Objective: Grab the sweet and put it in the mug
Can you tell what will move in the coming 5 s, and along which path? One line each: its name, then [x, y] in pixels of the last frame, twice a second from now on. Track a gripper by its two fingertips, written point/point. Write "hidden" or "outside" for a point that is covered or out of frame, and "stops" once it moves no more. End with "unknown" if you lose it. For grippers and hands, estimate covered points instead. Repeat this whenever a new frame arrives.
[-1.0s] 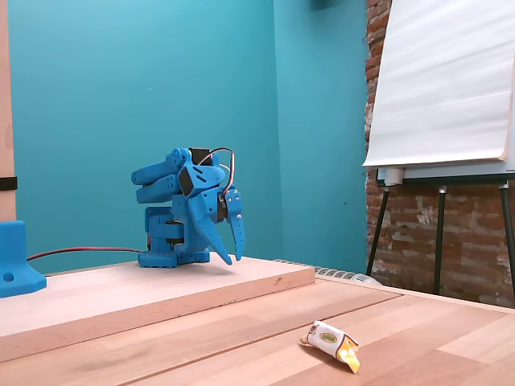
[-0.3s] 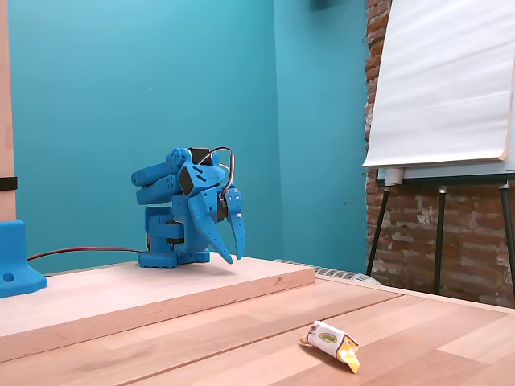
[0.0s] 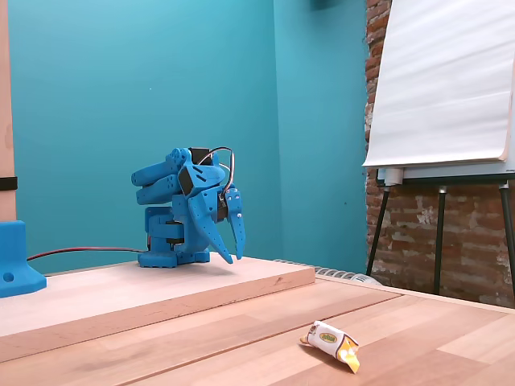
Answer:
blue robot gripper: [231, 263]/[239, 259] [231, 263]/[239, 259] [226, 240]/[234, 237] [241, 220]/[249, 216] [269, 228]/[280, 223] [304, 242]/[316, 239] [319, 260]/[344, 256] [303, 273]/[349, 267] [298, 316]/[349, 307] [301, 338]/[349, 326] [306, 353]/[349, 337]

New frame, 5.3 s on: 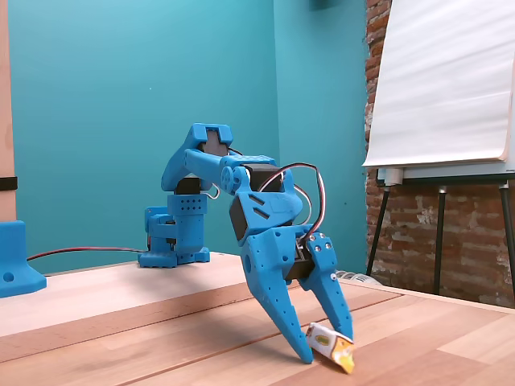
white and yellow wrapped sweet: [331, 345] [323, 247] [256, 155] [13, 101] hidden hidden hidden hidden hidden hidden hidden
blue robot gripper: [309, 362]/[349, 344] [309, 259]/[340, 247] [248, 162]/[268, 154] [2, 101]/[8, 96] outside outside outside outside [178, 184]/[188, 180] [237, 249]/[245, 245] [242, 263]/[249, 260]

